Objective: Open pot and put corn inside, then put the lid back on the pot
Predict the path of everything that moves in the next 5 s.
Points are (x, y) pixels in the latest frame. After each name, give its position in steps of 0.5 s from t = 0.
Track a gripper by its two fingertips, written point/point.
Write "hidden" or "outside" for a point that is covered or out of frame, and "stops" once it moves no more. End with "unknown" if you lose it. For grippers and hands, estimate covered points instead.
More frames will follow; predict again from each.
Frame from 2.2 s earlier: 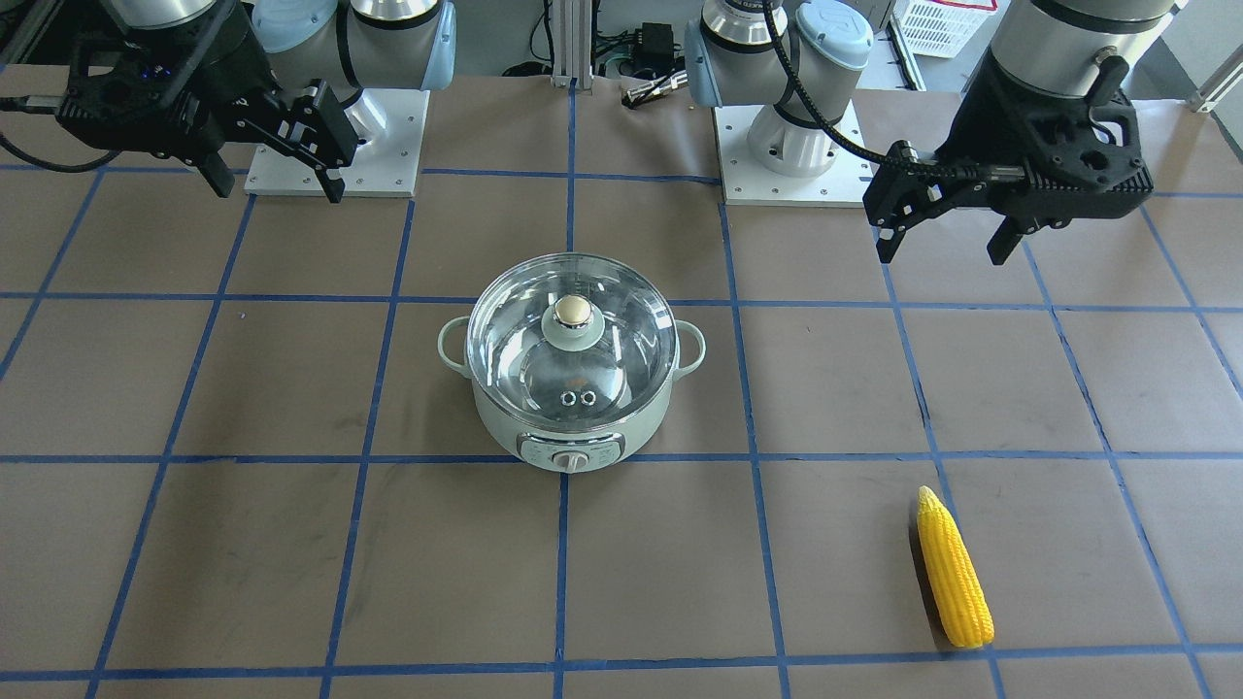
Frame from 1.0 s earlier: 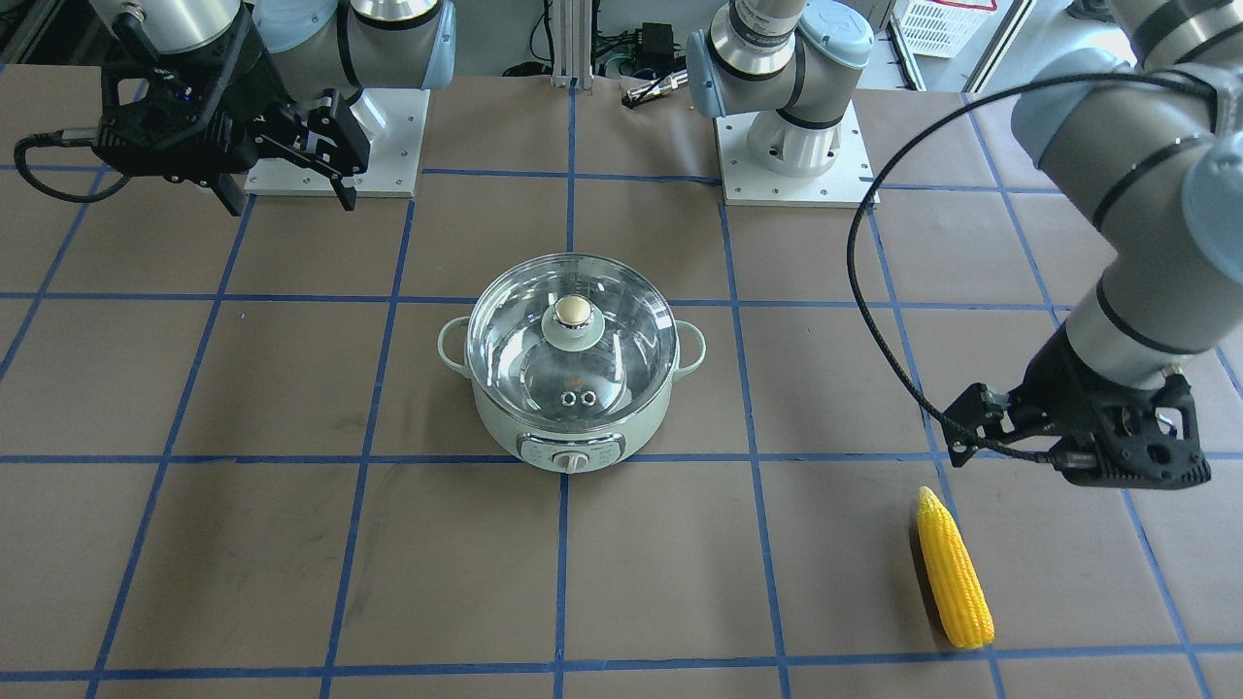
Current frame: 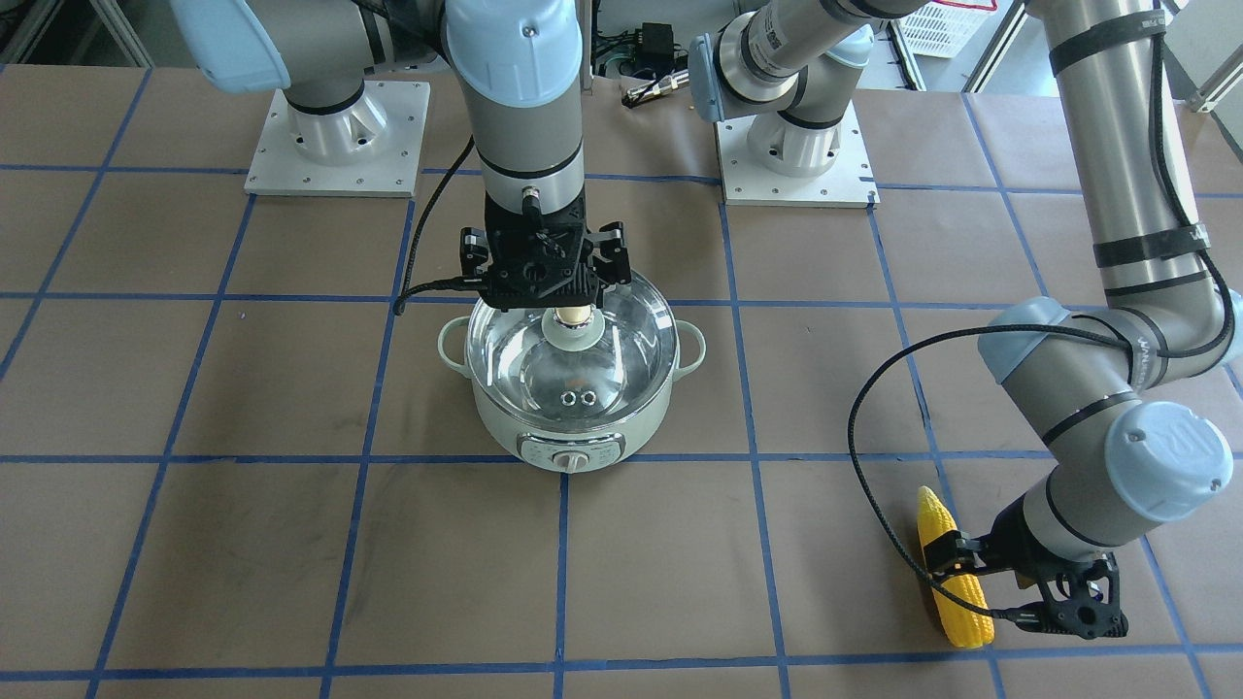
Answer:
glass pot lid: (571, 336) (571, 336) (571, 336) (571, 336) (569, 334) (567, 332) (478, 303) (383, 272) (295, 243) stops
yellow corn cob: (954, 567) (964, 562) (974, 558) (983, 550) (987, 518) (990, 487) (893, 450) (791, 412) (691, 375) (623, 349) (601, 341)
robot's left gripper: (1015, 617)/(934, 606) (991, 617)/(918, 612) (972, 618)/(937, 618) (998, 598)/(960, 598) (1005, 564)/(976, 564) (1000, 528)/(970, 529) (909, 494)/(878, 495) (798, 428)/(765, 426) (701, 371)/(670, 366) (636, 345)/(608, 341) (614, 334)/(587, 330)
robot's right gripper: (603, 296)/(520, 293) (609, 314)/(533, 309) (615, 320)/(541, 313) (610, 321)/(547, 316) (602, 322)/(562, 319) (598, 304)/(556, 300) (489, 244)/(444, 236) (352, 202)/(305, 193) (341, 193)/(294, 184) stops

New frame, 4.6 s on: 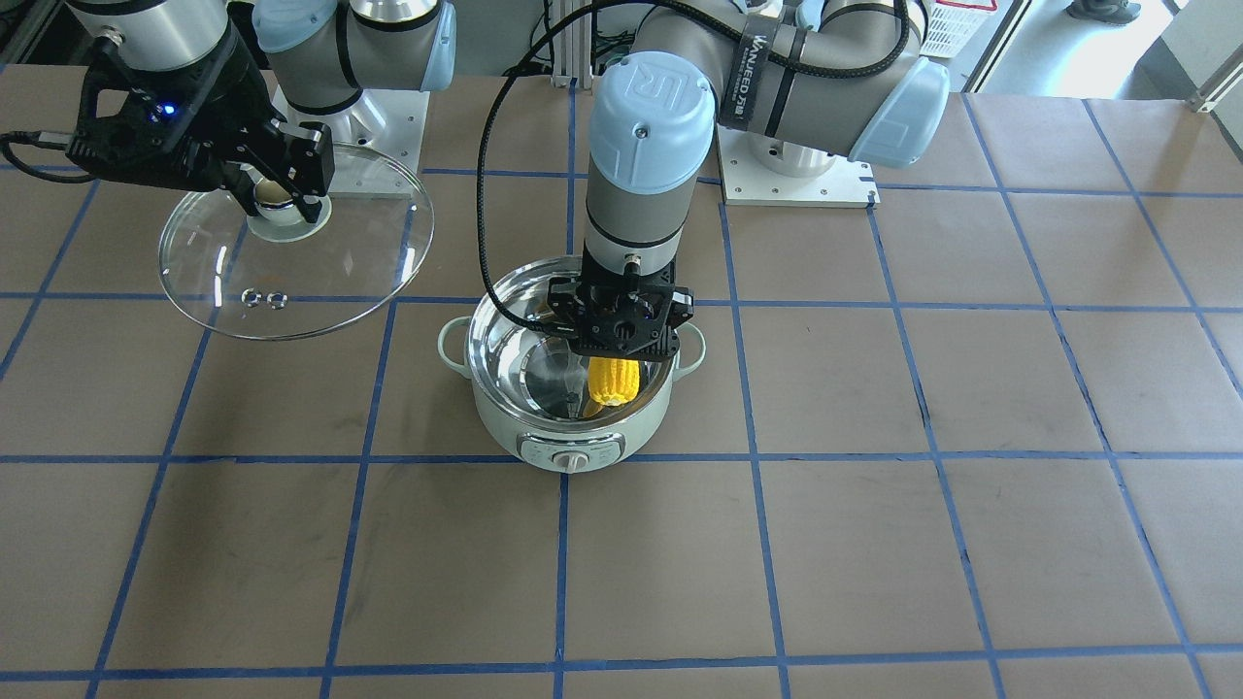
glass pot lid: (295, 243) (299, 243) (303, 243) (303, 243) (303, 243) (333, 250) (387, 267) (509, 313) (568, 335) stops
yellow corn cob: (614, 346) (599, 341) (584, 337) (582, 346) (579, 355) (585, 361) stops
robot's left gripper: (633, 345)/(604, 340) (614, 334)/(587, 329) (605, 334)/(578, 329) (590, 344)/(564, 339) (613, 336)/(547, 323) (682, 340)/(603, 331) (908, 351)/(816, 354) (990, 338)/(894, 348) (1004, 311)/(905, 322) (1003, 306)/(903, 316) (968, 298)/(871, 304)
robot's right gripper: (341, 192)/(294, 183) (344, 192)/(297, 184) (346, 193)/(299, 185) (346, 193)/(300, 185) (346, 193)/(300, 185) (347, 195)/(300, 187) (441, 224)/(394, 217) (576, 283)/(533, 276) (603, 310)/(561, 303) (606, 320)/(565, 314) (604, 321)/(564, 314)

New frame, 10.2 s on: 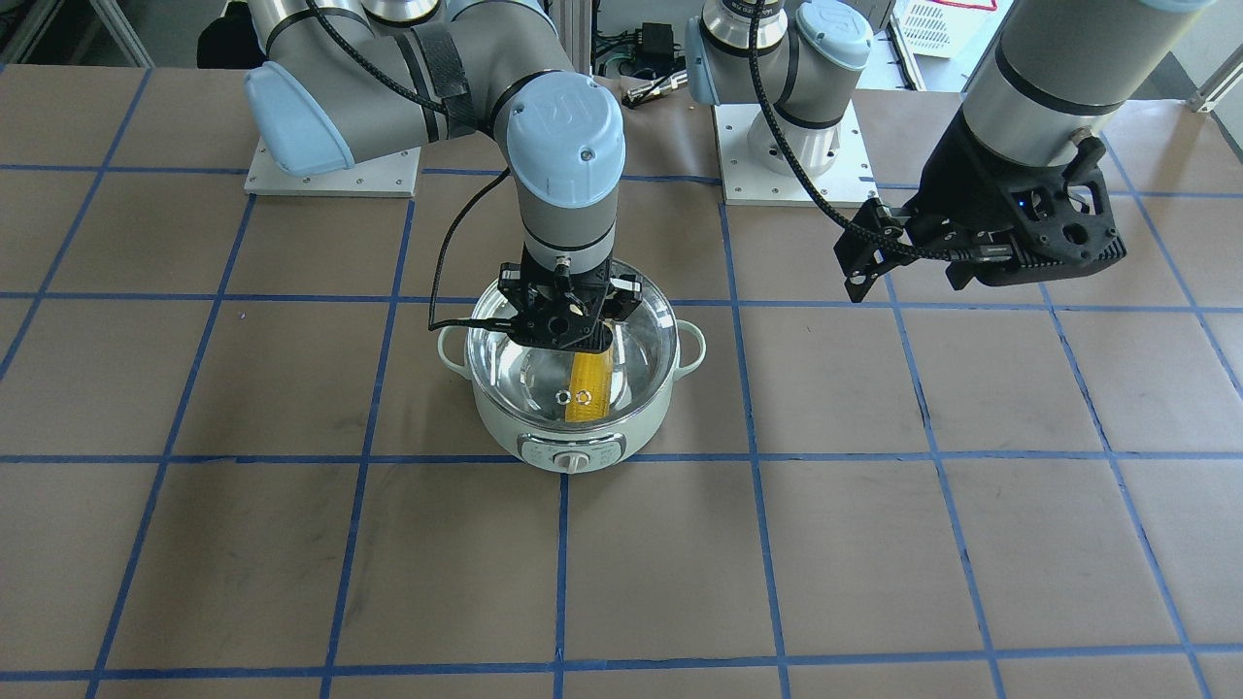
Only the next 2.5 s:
robot's left gripper: (949, 294)/(856, 299) (949, 296)/(856, 300) (952, 292)/(858, 296) (949, 266)/(852, 268) stops
robot's right gripper: (602, 323)/(562, 316) (610, 322)/(560, 313) (598, 291)/(518, 278) (427, 224)/(340, 208) (336, 192)/(245, 174) (334, 188)/(243, 169)

